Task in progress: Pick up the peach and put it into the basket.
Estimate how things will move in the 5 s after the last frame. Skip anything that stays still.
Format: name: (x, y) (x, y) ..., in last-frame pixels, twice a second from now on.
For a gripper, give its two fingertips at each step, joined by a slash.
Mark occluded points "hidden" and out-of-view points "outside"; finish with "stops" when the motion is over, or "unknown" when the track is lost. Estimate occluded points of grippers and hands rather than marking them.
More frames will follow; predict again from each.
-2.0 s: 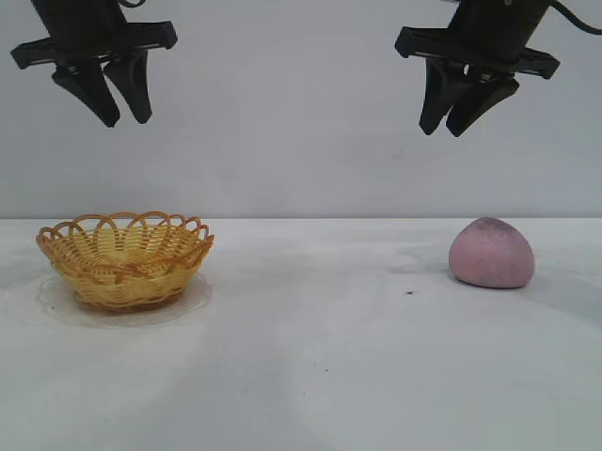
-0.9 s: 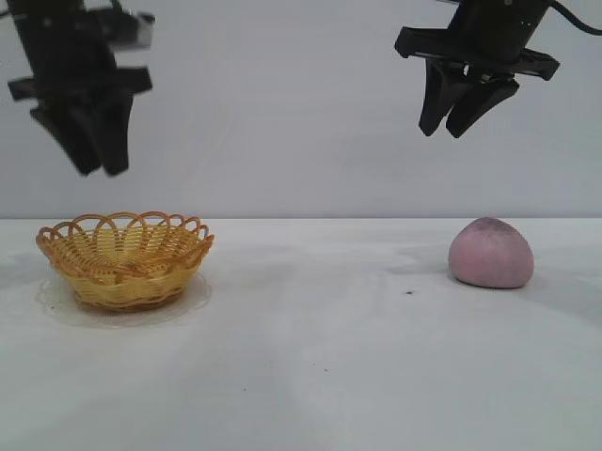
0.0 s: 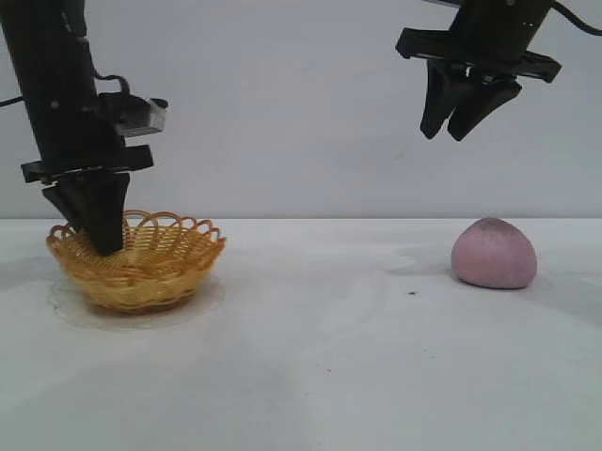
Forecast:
yellow wicker basket: (135, 260) (224, 240) (256, 238) (253, 258) (255, 263) stops
left gripper: (90, 251)/(108, 255) (143, 255)/(151, 238) (162, 268)/(164, 238) (154, 277)/(190, 237) (114, 235)/(165, 196) (37, 209)/(58, 195) outside outside outside outside outside
right gripper: (428, 139)/(457, 141) (427, 138)/(456, 141) (425, 138)/(455, 141) (424, 137)/(454, 141) (424, 137)/(453, 141) (424, 137)/(453, 141) (424, 138)/(453, 143) (423, 140)/(452, 144) (424, 143)/(453, 147) (425, 146)/(454, 150) (467, 181)/(497, 181)

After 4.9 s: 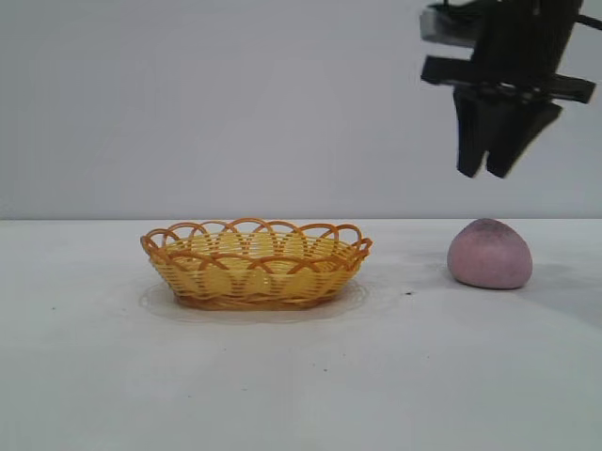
pink peach: (491, 254) (481, 247) (427, 245) (338, 249) (250, 252) stops
right gripper: (468, 176)/(499, 177) (463, 208)/(488, 205) (413, 192)/(447, 192) (329, 138)/(381, 146) (245, 85)/(316, 101) outside outside outside outside outside outside

